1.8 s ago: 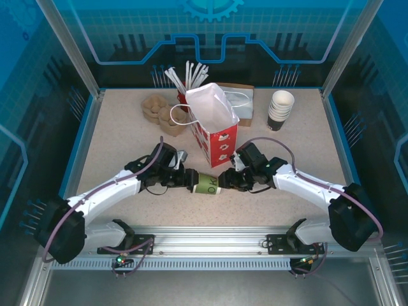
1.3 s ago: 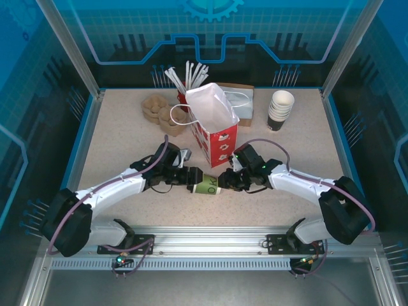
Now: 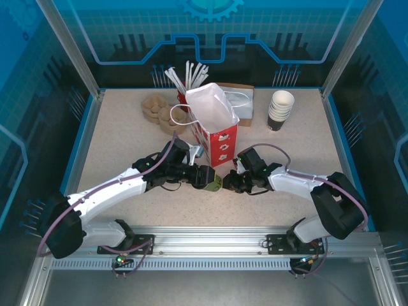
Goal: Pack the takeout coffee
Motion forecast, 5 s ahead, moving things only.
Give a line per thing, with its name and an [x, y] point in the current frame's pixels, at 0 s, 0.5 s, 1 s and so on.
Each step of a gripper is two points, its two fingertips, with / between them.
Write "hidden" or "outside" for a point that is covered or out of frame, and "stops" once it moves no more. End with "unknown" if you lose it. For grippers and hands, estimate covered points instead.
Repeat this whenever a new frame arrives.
green coffee cup with black lid: [208, 181] [208, 177] [207, 175] [208, 173] [211, 170] [214, 169] [212, 168] [203, 170] stops
robot's left gripper: [203, 176]/[215, 177] [205, 176]/[217, 177] [208, 172]/[220, 173] [211, 167]/[223, 169] [214, 165]/[226, 166] [214, 164]/[226, 165] [197, 166]/[210, 168] [166, 155]/[180, 152] [151, 137]/[163, 130] [152, 122]/[162, 115] [156, 122]/[164, 116]
robot's right gripper: [223, 186]/[226, 187] [220, 187]/[224, 188] [218, 185]/[221, 186] [218, 184]/[221, 186] [224, 178]/[228, 179] [226, 174]/[230, 176] [221, 173]/[225, 174] [214, 179]/[217, 180] [218, 176]/[222, 177] [239, 168]/[243, 169] [252, 164]/[258, 165]

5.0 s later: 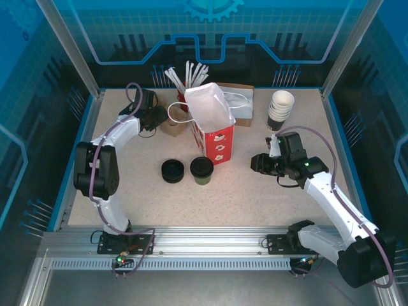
brown pulp cup carrier: [164, 113] [164, 113] [164, 113] [164, 113] [165, 113] [166, 111] [165, 109] [162, 107] [158, 103] [149, 90] [158, 81]
robot's left gripper: [156, 122]/[164, 116] [158, 120]/[165, 115] [158, 120]/[165, 115] [158, 121]/[165, 116] [160, 120]/[165, 116] [161, 120]/[167, 116] [162, 119]/[166, 116] [163, 115]/[165, 114] [158, 108]/[158, 107] [143, 96]/[143, 96] [155, 97]/[155, 97]
robot's right gripper: [252, 164]/[258, 165] [255, 162]/[262, 164] [257, 163]/[263, 164] [257, 165]/[264, 166] [257, 166]/[264, 168] [257, 166]/[263, 168] [257, 167]/[263, 169] [258, 166]/[264, 168] [259, 165]/[265, 167] [256, 144]/[262, 145] [239, 119]/[242, 118]

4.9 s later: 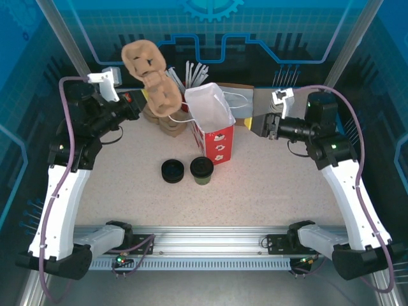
brown pulp cup carrier: [152, 78] [182, 91] [201, 98] [208, 100] [213, 113] [216, 125] [216, 129] [216, 131] [215, 130] [192, 124] [185, 126]
robot's left gripper: [146, 92]/[146, 92] [174, 108]/[174, 108] [185, 111]/[185, 111] [186, 111]/[189, 114] [188, 103]/[196, 117] [214, 120]/[220, 138] [214, 121]/[218, 136] [216, 124]/[220, 136] [215, 124]/[218, 132] [192, 113]/[197, 120] [186, 117]/[191, 123]
robot's right gripper: [246, 121]/[250, 120] [225, 123]/[227, 120] [223, 126]/[224, 122] [224, 125]/[224, 125] [229, 131]/[229, 131] [231, 142]/[231, 142] [230, 144]/[230, 144] [230, 145]/[230, 145] [236, 139]/[240, 138] [237, 106]/[244, 105] [223, 103]/[231, 101]

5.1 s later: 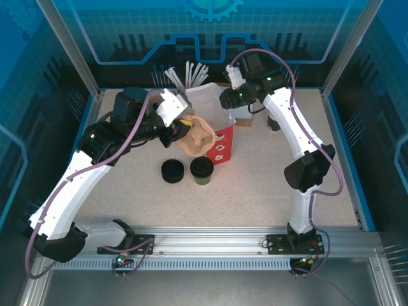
red and white paper bag: [210, 124] [214, 125] [230, 132] [238, 140] [240, 149] [242, 158] [242, 159] [246, 159] [251, 160] stops
brown pulp cup carrier: [184, 126] [185, 127] [191, 131] [203, 136] [219, 143] [234, 150] [238, 154] [244, 155] [249, 155] stops
robot's left gripper: [186, 117]/[191, 123] [187, 118]/[192, 124] [191, 118]/[195, 124] [213, 128]/[217, 134] [233, 138]/[236, 143] [237, 143]/[240, 149] [239, 147]/[242, 152] [242, 150]/[245, 156] [250, 151]/[253, 156] stops
robot's right gripper: [223, 104]/[231, 101] [225, 104]/[226, 104] [241, 106]/[241, 106] [256, 132]/[257, 132] [258, 136]/[258, 136] [257, 138]/[257, 138] [255, 140]/[255, 140] [255, 144]/[256, 144] [262, 144]/[263, 144] stops

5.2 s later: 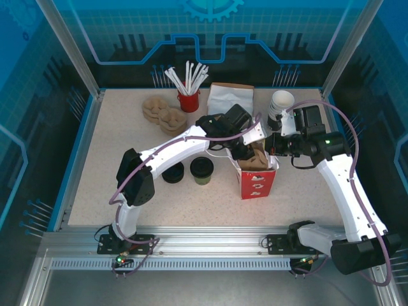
brown pulp cup carrier: [251, 156] [247, 160] [242, 163] [244, 161] [250, 158] [253, 160] [251, 166] [249, 169] [252, 169] [251, 172] [248, 174]
robot's left gripper: [250, 150]/[252, 155] [248, 146]/[252, 157] [250, 136]/[257, 150] [226, 127]/[237, 143] [223, 131]/[235, 146] [230, 128]/[241, 139] [232, 131]/[245, 137] [232, 134]/[245, 137] [251, 148]/[261, 150] [247, 162]/[256, 163] [245, 166]/[253, 167]
robot's right gripper: [265, 145]/[266, 145] [265, 145]/[265, 145] [263, 143]/[264, 143] [268, 146]/[269, 146] [271, 151]/[272, 151] [271, 149]/[272, 149] [273, 148]/[273, 148] [267, 144]/[267, 145] [274, 146]/[275, 146] [273, 148]/[273, 148] [269, 149]/[269, 150]

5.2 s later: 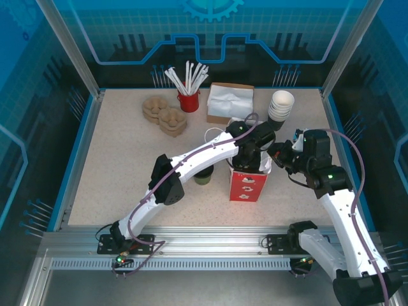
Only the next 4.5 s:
red and white paper bag: [249, 160] [246, 161] [247, 162] [247, 162] [247, 160] [246, 157] [246, 154] [245, 152] [245, 150] [243, 147]
brown pulp cup carrier: [247, 175] [245, 176] [244, 177] [244, 177] [244, 175] [244, 171] [244, 168] [243, 164] [243, 161] [240, 159]
robot's left gripper: [242, 169]/[251, 170] [239, 174]/[247, 175] [239, 178]/[246, 178] [239, 178]/[246, 178] [244, 169]/[251, 170] [243, 158]/[251, 159] [242, 158]/[249, 159] [247, 146]/[255, 146] [228, 121]/[238, 120] [194, 123]/[204, 121]
robot's right gripper: [267, 149]/[268, 150] [267, 151]/[267, 152] [267, 152]/[268, 152] [267, 153]/[267, 153] [267, 151]/[267, 152] [268, 143]/[268, 144] [272, 141]/[273, 141] [269, 142]/[269, 142] [263, 135]/[263, 135] [260, 131]/[260, 131]

